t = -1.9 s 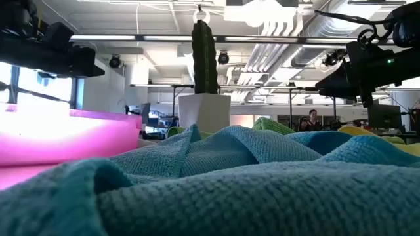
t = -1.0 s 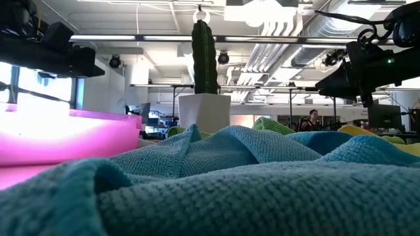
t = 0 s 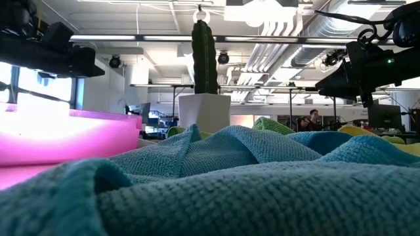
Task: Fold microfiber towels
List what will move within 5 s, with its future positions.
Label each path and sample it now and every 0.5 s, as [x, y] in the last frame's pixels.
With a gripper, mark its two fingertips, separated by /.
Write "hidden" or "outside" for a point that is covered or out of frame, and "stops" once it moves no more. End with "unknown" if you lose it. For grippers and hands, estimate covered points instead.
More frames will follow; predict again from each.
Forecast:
blue microfiber towel: [223, 187] [223, 187] [223, 187] [223, 187] [223, 187] [223, 187] [223, 187] [223, 187] [223, 187] [211, 185] [150, 170]
robot's left gripper: [93, 67]/[102, 67] [93, 67]/[102, 67] [93, 67]/[102, 67] [94, 70]/[102, 64] [93, 70]/[102, 63] [112, 28]/[110, 15] [133, 21]/[131, 10] [179, 25]/[174, 10] [231, 30]/[225, 5] [231, 164]/[227, 163] [3, 207]/outside
robot's right gripper: [315, 88]/[318, 94] [315, 88]/[318, 94] [315, 88]/[318, 94] [315, 87]/[319, 93] [316, 83]/[320, 90] [313, 42]/[312, 51] [289, 43]/[290, 51] [279, 68]/[279, 76] [340, 98]/[338, 110] outside [417, 139]/[405, 143]

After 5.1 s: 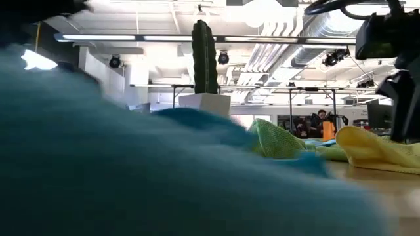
blue microfiber towel: [138, 167] [105, 167] [72, 167] [46, 167] [46, 167] [44, 166] [35, 158] [37, 161] stops
green microfiber towel: [243, 149] [243, 149] [243, 149] [243, 149] [243, 149] [243, 149] [243, 149] [243, 149] [244, 151] [255, 147] [269, 135]
yellow microfiber towel: [381, 152] [386, 152] [392, 152] [397, 151] hidden hidden hidden hidden hidden hidden hidden
robot's left gripper: outside outside outside [114, 40]/[96, 31] [190, 87]/[193, 87] [33, 145]/outside outside [67, 92]/[34, 92] [71, 91]/[40, 92] [84, 87]/[57, 88] [194, 17]/[193, 4]
robot's right gripper: [406, 139]/[394, 141] [360, 132]/[355, 129] outside outside outside outside [329, 72]/[331, 81] [253, 119]/[264, 122] [244, 127]/[256, 132] [271, 143]/[272, 143] [289, 50]/[289, 50]

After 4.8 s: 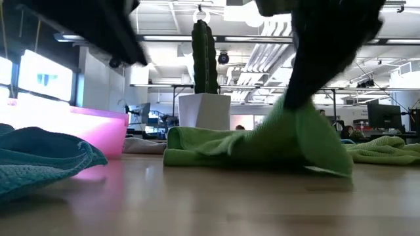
green microfiber towel: [270, 142] [267, 125] [264, 107] [262, 97] [259, 84] [243, 98] [228, 120] [227, 118] [228, 115] [229, 113] [230, 108]
robot's left gripper: [149, 51]/[137, 47] [223, 4]/outside [220, 44]/[233, 43] [218, 53]/[220, 53] outside outside outside outside outside outside outside
robot's right gripper: [288, 106]/[288, 106] outside outside [275, 1]/[275, 1] outside [359, 21]/[345, 30] [289, 44]/[297, 55] outside/[186, 13] outside [165, 9]/[192, 31] [308, 114]/[318, 116]

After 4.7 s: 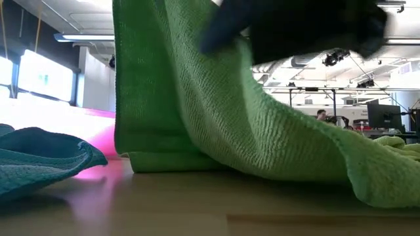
green microfiber towel: [230, 111] [230, 106] [231, 101] [231, 95] [232, 95] [234, 94] [220, 82] [204, 77] [208, 73] [210, 70] [208, 74]
robot's right gripper: [210, 52]/[233, 69] [327, 127]/[334, 126] [369, 146]/[370, 139] [391, 92]/[388, 90] [348, 112]/[353, 114] [381, 148]/[381, 148] [378, 27]/[378, 27] outside [287, 3]/[287, 3] [283, 2]/[283, 2] [280, 2]/[280, 2]

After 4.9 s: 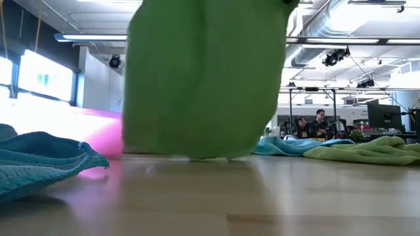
green microfiber towel: [205, 72] [217, 83] [229, 95] [236, 113] [237, 142] [241, 147] [239, 152] [236, 157] stops
robot's left gripper: outside outside outside [148, 10]/[148, 10] [151, 93]/[151, 93] [156, 121]/[156, 121] [151, 127]/[151, 127] [150, 127]/[150, 127] [141, 128]/[141, 134] [150, 119]/[142, 122] [131, 147]/[123, 152]
robot's right gripper: [284, 4]/[284, 4] outside [356, 26]/[355, 26] [395, 56]/[395, 56] [310, 113]/[310, 113] [283, 120]/[283, 120] [281, 126]/[280, 125] [284, 126]/[283, 123] [297, 121]/[296, 120] [322, 121]/[325, 126] [318, 141]/[329, 150]

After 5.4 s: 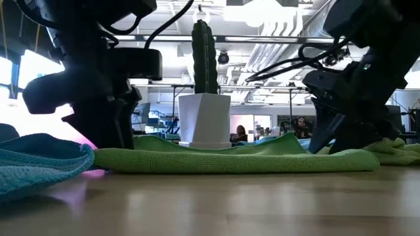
green microfiber towel: [238, 158] [239, 158] [263, 155] [287, 151] [287, 147] [268, 141] [250, 143] [243, 148] [238, 153] stops
robot's left gripper: [126, 151]/[118, 156] [128, 151]/[120, 156] [131, 150]/[123, 155] [152, 112]/[142, 108] [137, 77]/[118, 66] [102, 69]/[68, 55] [78, 68]/[33, 54] [71, 67]/[23, 52] [83, 67]/[41, 54] [122, 67]/[99, 63] [172, 51]/[151, 46]
robot's right gripper: [310, 157]/[327, 166] [301, 155]/[312, 164] [315, 163]/[315, 164] [336, 140]/[336, 140] [304, 118]/[304, 118] [248, 121]/[248, 121] [223, 116]/[223, 116] [195, 106]/[207, 109] [232, 115]/[241, 111] [244, 118]/[252, 118] [277, 86]/[273, 83]

